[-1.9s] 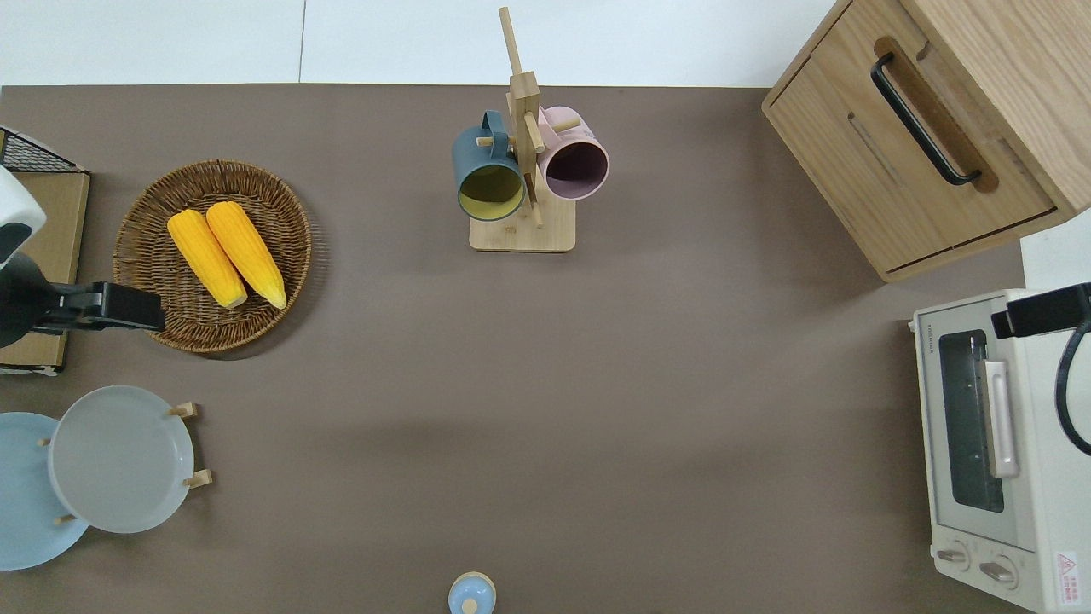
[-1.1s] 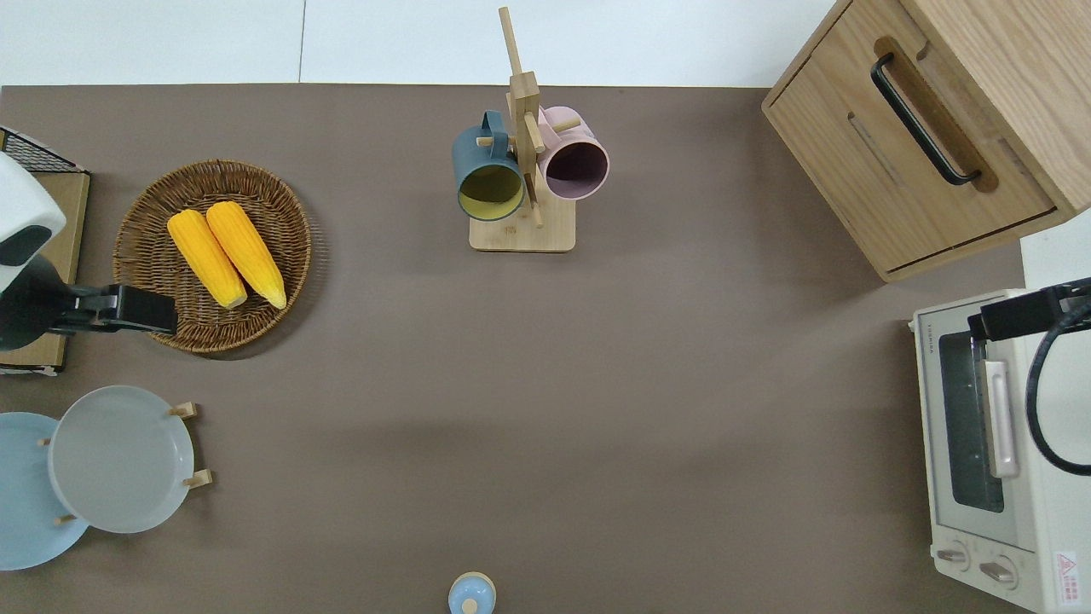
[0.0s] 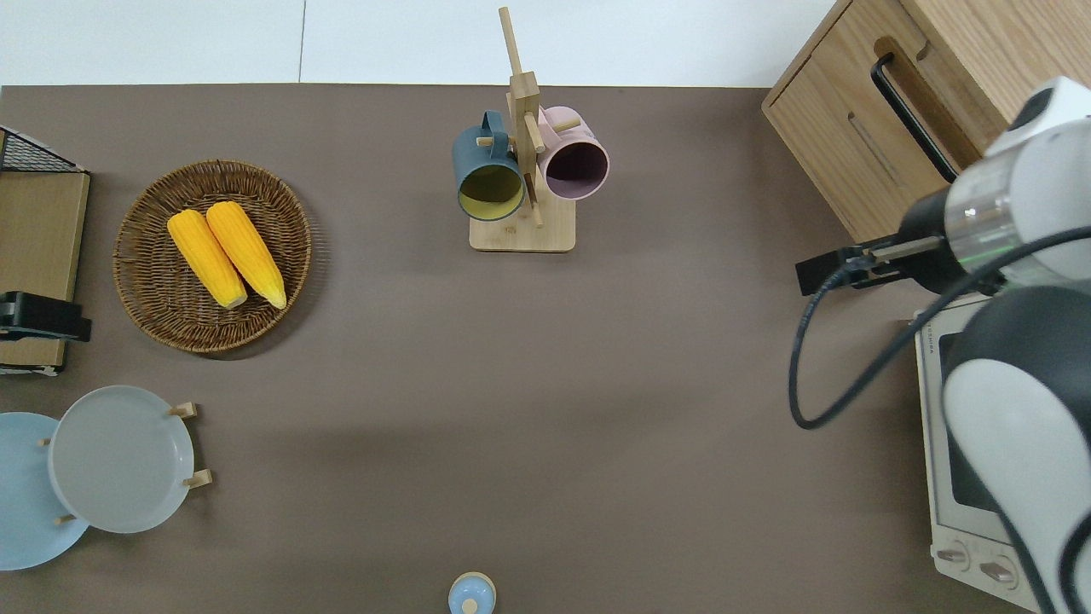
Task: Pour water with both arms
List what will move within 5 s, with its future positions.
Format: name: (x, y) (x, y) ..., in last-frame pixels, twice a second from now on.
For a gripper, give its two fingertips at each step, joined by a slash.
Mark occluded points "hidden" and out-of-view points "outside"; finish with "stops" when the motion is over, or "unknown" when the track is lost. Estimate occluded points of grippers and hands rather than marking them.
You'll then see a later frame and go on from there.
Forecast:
pink mug: (573, 155) (573, 155) (573, 155) (573, 155) (573, 155) (573, 152) (574, 146) (575, 139) (578, 133) (609, 130) (659, 132)
right gripper: (799, 269)/(805, 292) (707, 229)/(718, 252) (651, 207)/(665, 228) (598, 186)/(614, 205) (576, 167)/(598, 181) (578, 161)/(602, 173) (580, 156)/(603, 168) (583, 152)/(604, 163) (586, 148)/(607, 159) (621, 145)/(641, 155) (676, 143)/(695, 154)

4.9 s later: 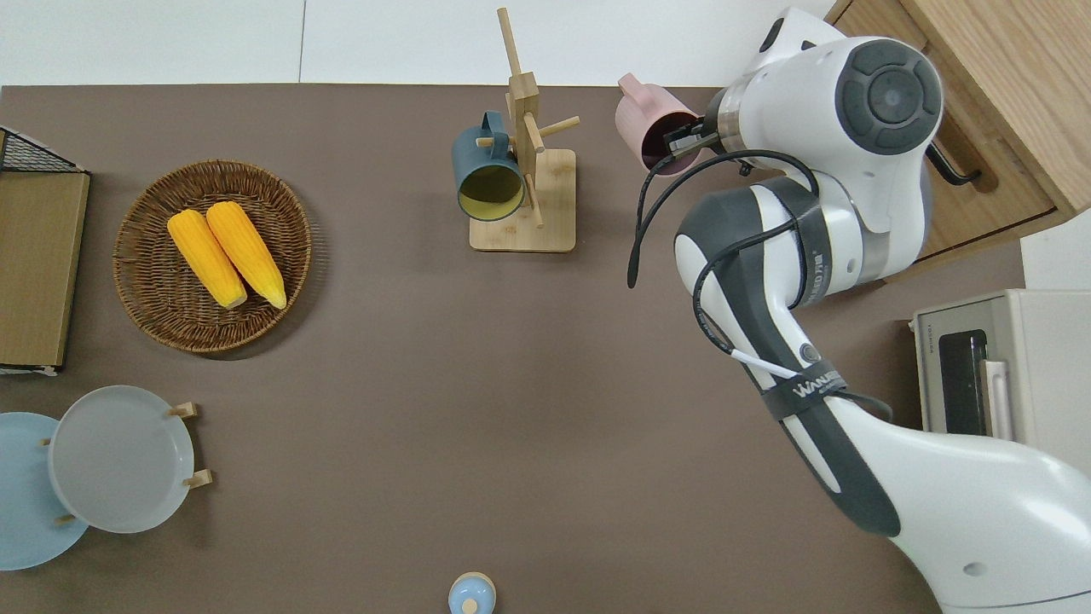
pink mug: (656, 126) (676, 167) (686, 240) (631, 323) (525, 374) (437, 395) (407, 396) (403, 391) stops
clear water cup: hidden hidden hidden hidden hidden (45, 292) (137, 335) (180, 355) (208, 376) (257, 418) hidden
left gripper: outside outside outside outside outside (87, 334)/(82, 292) (137, 352)/(136, 311) (179, 373)/(184, 332) (207, 395)/(218, 355) (253, 437)/(274, 400) (299, 482)/(329, 452)
right gripper: (673, 138)/(692, 148) (693, 177)/(712, 187) (702, 247)/(721, 256) (644, 325)/(663, 332) (533, 368)/(551, 371) (441, 385)/(459, 383) (410, 386)/(427, 383) (404, 383)/(429, 379) (408, 369)/(440, 367) (506, 328)/(537, 334) (666, 284)/(691, 298)

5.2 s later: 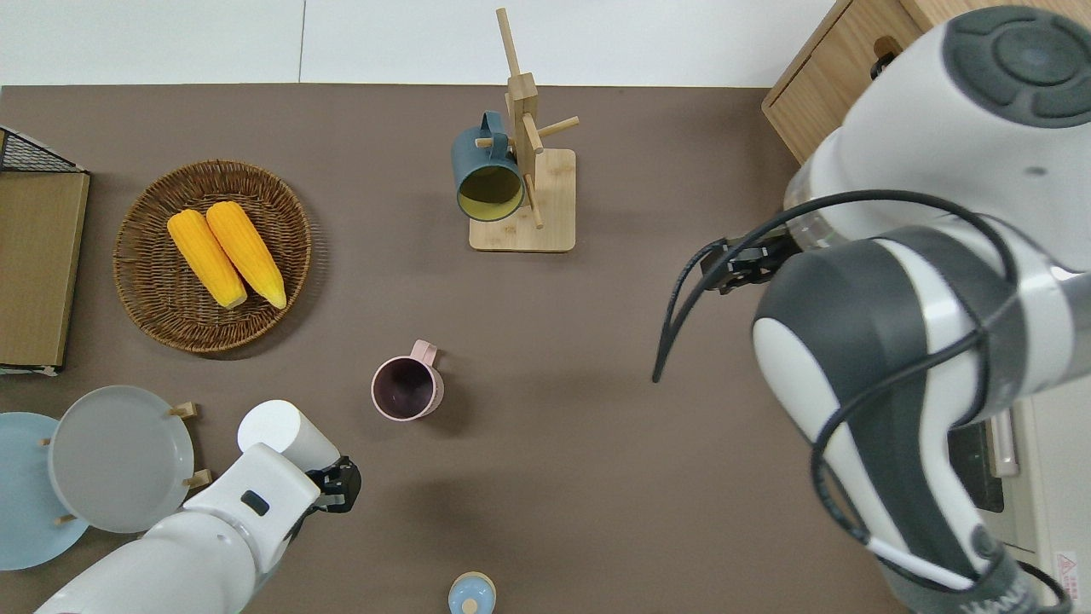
clear water cup: hidden hidden (380, 505) (392, 497) (390, 503) (383, 503) (380, 502) (380, 497) (383, 494) (387, 489) (371, 470)
left gripper: (317, 500)/(351, 472) (354, 517)/(394, 498) (368, 512)/(413, 499) (375, 493)/(425, 481) (374, 493)/(426, 483) (370, 491)/(421, 482) (368, 488)/(420, 480) (369, 484)/(420, 475) (370, 480)/(421, 471) (373, 475)/(424, 466) (355, 463)/(403, 450)
right gripper: (731, 268)/(753, 285) (855, 254)/(866, 278) (930, 265)/(937, 289) (937, 285)/(944, 307) stops

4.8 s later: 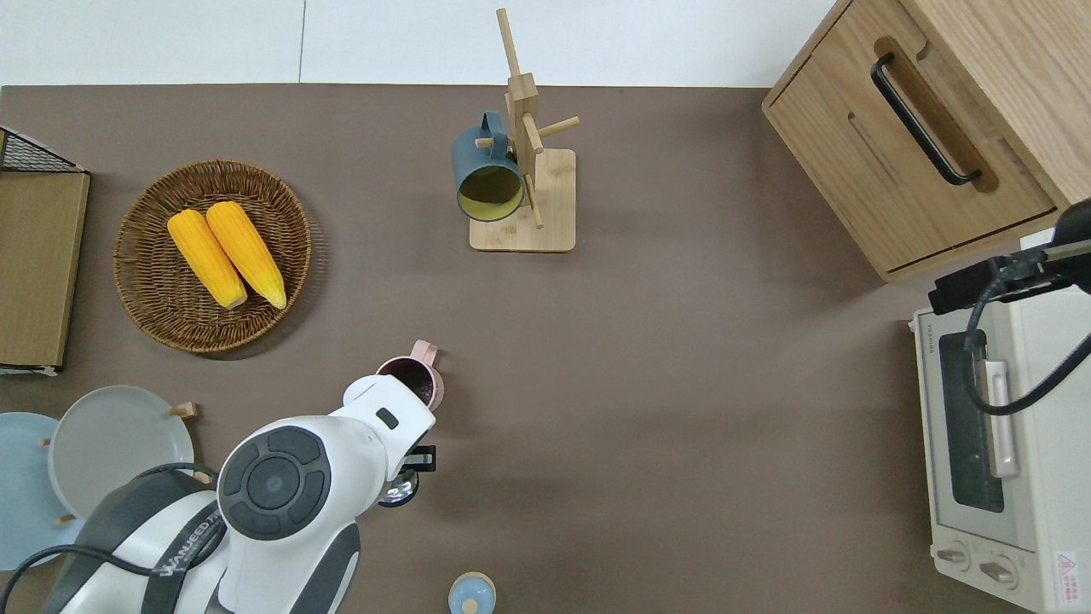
clear water cup: (394, 481) (337, 454) (270, 417) (133, 307) hidden hidden hidden hidden hidden hidden hidden
left gripper: (378, 471)/(428, 460) (320, 452)/(367, 433) (251, 421)/(293, 394) (112, 319)/(135, 278) outside outside outside outside outside outside outside

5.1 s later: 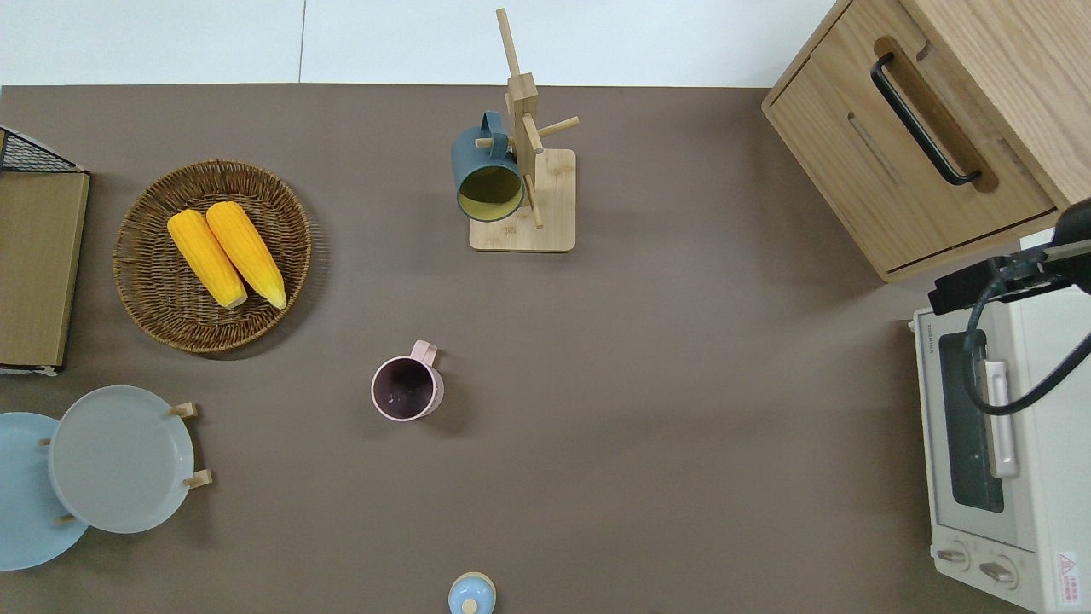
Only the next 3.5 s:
left gripper: outside outside outside outside outside (87, 317)/(87, 300) (129, 317)/(129, 299) (172, 317)/(172, 298)

